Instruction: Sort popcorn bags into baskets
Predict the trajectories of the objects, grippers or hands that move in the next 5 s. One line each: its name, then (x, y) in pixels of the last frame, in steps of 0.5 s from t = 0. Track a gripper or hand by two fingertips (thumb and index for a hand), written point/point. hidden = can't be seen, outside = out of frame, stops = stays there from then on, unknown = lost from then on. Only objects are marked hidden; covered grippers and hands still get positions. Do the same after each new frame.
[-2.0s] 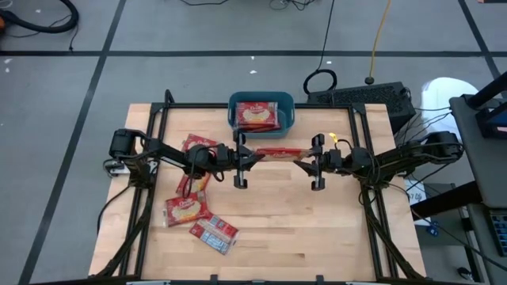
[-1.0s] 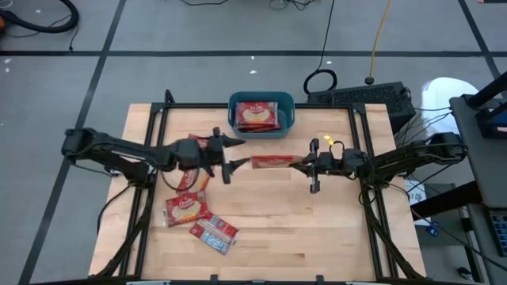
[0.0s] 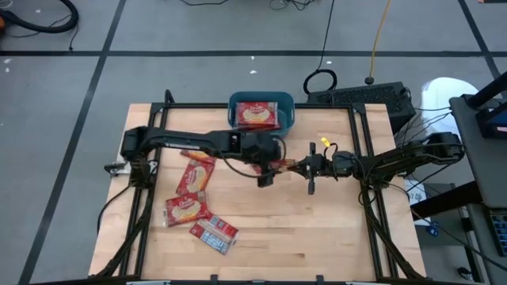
red popcorn bag: (275, 165) (274, 164) (272, 158) (267, 143) (261, 115) (255, 94) (252, 104) (251, 110) (253, 114) (254, 117) (255, 118)
hand on the left: outside outside outside outside outside outside (223, 273)/(224, 263) (225, 264)/(225, 253) (229, 258)/(230, 245) (239, 277)/(241, 268) (238, 279)/(242, 268)
robot's left gripper: (279, 156)/(281, 172) (278, 156)/(279, 164) (276, 159)/(276, 161) (267, 151)/(267, 152) (257, 109)/(257, 110) (250, 85)/(250, 87) (254, 101)/(254, 102) (252, 103)/(252, 104) (256, 93)/(256, 99) (261, 111)/(260, 117) (258, 115)/(258, 117)

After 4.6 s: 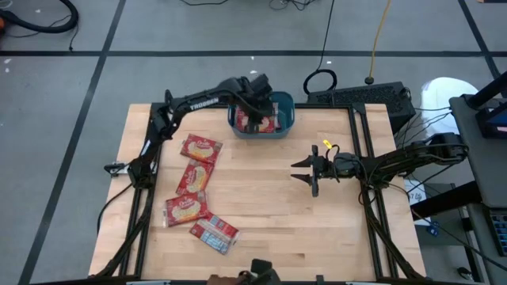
red popcorn bag: (201, 149) (201, 149) (201, 149) (201, 149) (201, 149) (201, 149) (201, 149) (208, 152) (217, 156) (223, 158) (223, 158)
hand on the left: (241, 283)/(244, 275) (237, 277)/(241, 266) (233, 268)/(237, 257) outside outside outside outside outside outside outside outside
robot's left gripper: (261, 118)/(261, 123) (258, 112)/(258, 113) (256, 105)/(256, 106) (253, 119)/(253, 120) (243, 148)/(243, 150) (222, 168)/(222, 170) (215, 156)/(217, 164) (204, 154)/(207, 162) (213, 161)/(215, 165) (236, 183)/(236, 188) (215, 155)/(217, 159)
robot's right gripper: (290, 174)/(291, 166) (290, 174)/(291, 166) (290, 174)/(291, 166) (290, 174)/(291, 166) (291, 179)/(291, 171) (291, 182)/(291, 174) stops

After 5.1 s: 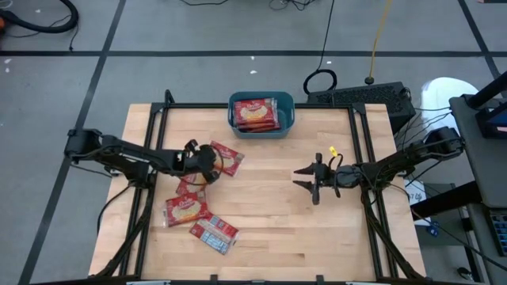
red popcorn bag: (223, 158) (235, 161) (244, 186) (243, 186) (241, 186) (240, 185) (241, 182) (244, 181) (247, 179) (249, 176) (249, 175)
robot's left gripper: (214, 156)/(216, 160) (230, 164)/(231, 168) (239, 181)/(239, 185) (232, 182)/(232, 186) (232, 184)/(232, 189) (233, 183)/(234, 188) (230, 162)/(232, 167) (235, 159)/(240, 175) (247, 174)/(247, 181) (247, 173)/(247, 175) (247, 173)/(247, 174)
robot's right gripper: (292, 181)/(293, 173) (285, 183)/(286, 175) (263, 181)/(266, 174) (254, 187)/(256, 180) (248, 188)/(250, 183) (247, 188)/(247, 187) (252, 175)/(252, 175) (260, 172)/(260, 171) (260, 173)/(260, 172) (262, 179)/(262, 173) (260, 176)/(260, 168)

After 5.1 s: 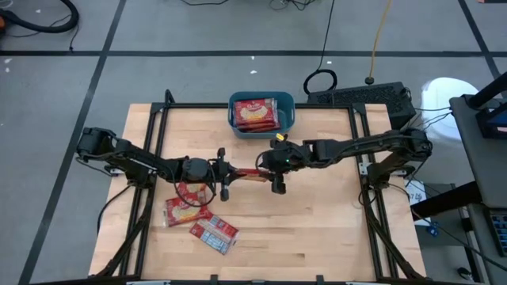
red popcorn bag: (250, 175) (251, 172) (256, 164) (256, 136) (255, 114) (255, 110) (255, 105) (255, 106) (254, 106) (254, 105) (254, 114)
hand on the right: outside outside outside outside outside outside (303, 279)/(298, 270) (300, 274)/(296, 263) (298, 268)/(294, 256) (296, 264)/(292, 252) (299, 274)/(295, 263)
robot's left gripper: (247, 173)/(247, 174) (247, 171)/(247, 173) (241, 157)/(244, 167) (228, 150)/(235, 161) (231, 154)/(235, 161) (231, 155)/(235, 161) stops
robot's right gripper: (259, 176)/(259, 167) (258, 173)/(257, 170) (262, 165)/(262, 164) (264, 135)/(264, 134) (264, 110)/(264, 109) (264, 111)/(264, 110) (262, 104)/(262, 103) (264, 103)/(264, 102) (261, 102)/(261, 99) (258, 100)/(258, 94) (257, 99)/(257, 93)

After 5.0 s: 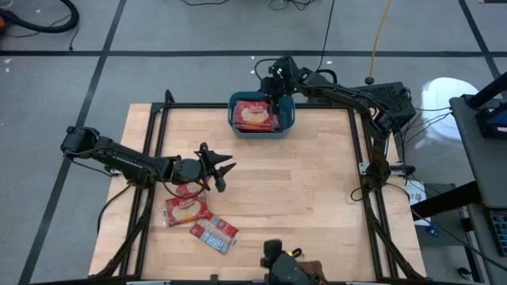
hand on the right: (299, 274)/(295, 263) (304, 283)/(300, 276) (303, 281)/(299, 274) (304, 283)/(300, 279) outside outside outside (297, 283)/(292, 278) outside outside outside
robot's left gripper: (233, 157)/(236, 164) (233, 158)/(236, 165) (233, 158)/(236, 165) (233, 159)/(236, 165) (233, 159)/(237, 165) (233, 159)/(236, 165) (233, 159)/(236, 165) (233, 159)/(236, 166) (233, 161)/(236, 168) (222, 163)/(225, 169) (201, 178)/(205, 183)
robot's right gripper: (257, 99)/(257, 93) (259, 123)/(258, 120) (263, 107)/(263, 107) (254, 124)/(254, 123) (258, 121)/(258, 121) (256, 115)/(256, 114) (260, 126)/(260, 126) (260, 125)/(260, 124) (259, 122)/(259, 122) (271, 156)/(271, 156) (278, 185)/(278, 185)

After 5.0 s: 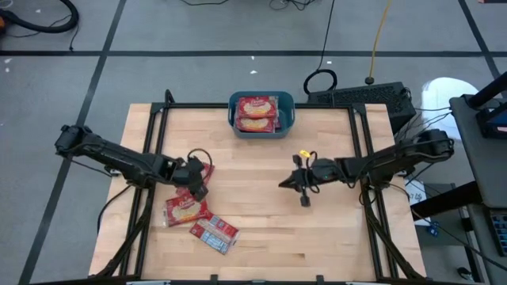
red popcorn bag: (186, 209) (186, 209) (186, 209) (187, 208) (193, 203) (195, 203) (195, 203) (195, 203) (199, 210) (204, 211) (205, 211)
robot's left gripper: (201, 178)/(205, 183) (199, 204)/(202, 216) (177, 215)/(181, 228) (178, 213)/(182, 224) (186, 210)/(189, 222) (192, 205)/(196, 216) (189, 196)/(193, 203) (182, 195)/(189, 206) (183, 202)/(190, 210) (196, 212)/(196, 213) (190, 209)/(192, 213)
robot's right gripper: (278, 185)/(278, 185) (274, 196)/(274, 195) (251, 199)/(251, 198) (224, 207)/(224, 204) (216, 205)/(221, 197) (217, 199)/(221, 191) (228, 213)/(228, 200) (240, 222)/(239, 210) stops

